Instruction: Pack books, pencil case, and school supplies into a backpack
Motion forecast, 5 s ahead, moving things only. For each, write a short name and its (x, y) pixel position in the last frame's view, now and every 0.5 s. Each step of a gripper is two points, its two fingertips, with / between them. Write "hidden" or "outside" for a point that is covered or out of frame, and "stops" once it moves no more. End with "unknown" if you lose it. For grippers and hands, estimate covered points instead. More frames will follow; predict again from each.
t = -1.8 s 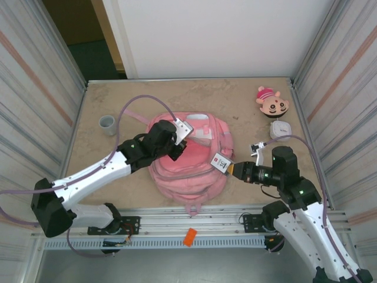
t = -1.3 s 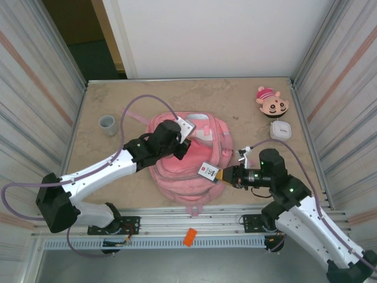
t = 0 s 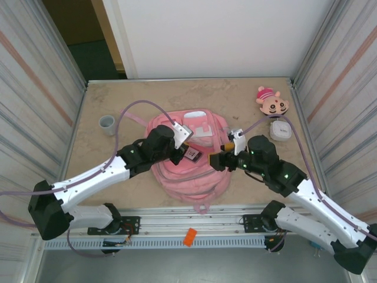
robot's left gripper: (187, 142)/(187, 143) (188, 145)/(190, 148) (152, 139)/(161, 151) (152, 151)/(156, 166) (159, 156)/(159, 165) (156, 159)/(156, 159) (155, 163)/(155, 163) (157, 163)/(157, 163) (164, 172)/(164, 172) (174, 171)/(175, 185) (169, 160)/(168, 179)
robot's right gripper: (208, 156)/(219, 148) (200, 150)/(202, 146) (201, 149)/(201, 148) (200, 150)/(201, 150) (200, 151)/(201, 150) (197, 153)/(200, 146) (182, 172)/(184, 159) (176, 173)/(176, 170) (175, 167)/(175, 166) (185, 167)/(191, 156) (196, 175)/(203, 170)

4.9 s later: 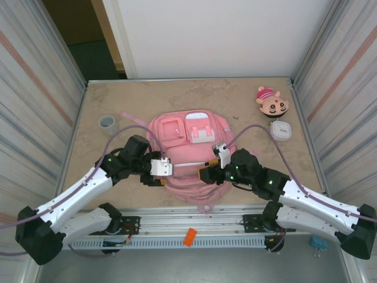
pink backpack: (192, 157) (194, 157) (195, 156) (197, 157) (195, 156) (194, 155) (194, 155) (189, 157) (187, 157) (186, 157) (184, 157)
robot's left gripper: (167, 160)/(166, 179) (173, 174)/(173, 175) (181, 172)/(181, 172) (184, 172)/(184, 172) (180, 168)/(180, 168) (182, 165)/(184, 178) (190, 169)/(190, 171) (172, 163)/(173, 170) (194, 162)/(195, 173) (193, 166)/(193, 167) (191, 167)/(191, 168)
robot's right gripper: (197, 171)/(204, 166) (198, 180)/(205, 176) (189, 186)/(197, 180) (188, 179)/(193, 176) (201, 172)/(202, 172) (202, 175)/(203, 175) (203, 174)/(203, 174) (207, 170)/(207, 170) (205, 172)/(205, 172) (215, 165)/(215, 165) (212, 160)/(212, 160)

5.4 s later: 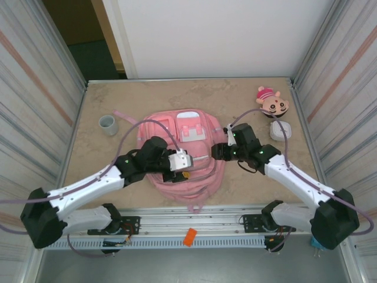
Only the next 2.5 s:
pink backpack: (183, 156) (182, 154) (190, 143) (194, 139) stops
robot's left gripper: (187, 159)/(190, 173) (156, 155)/(168, 161) (166, 147)/(178, 151) (150, 117)/(172, 126) (111, 148)/(133, 150) (114, 138)/(134, 139)
robot's right gripper: (212, 151)/(221, 151) (196, 156)/(203, 155) (203, 145)/(210, 147) (217, 128)/(235, 129) (253, 138)/(273, 141) (248, 136)/(267, 137)

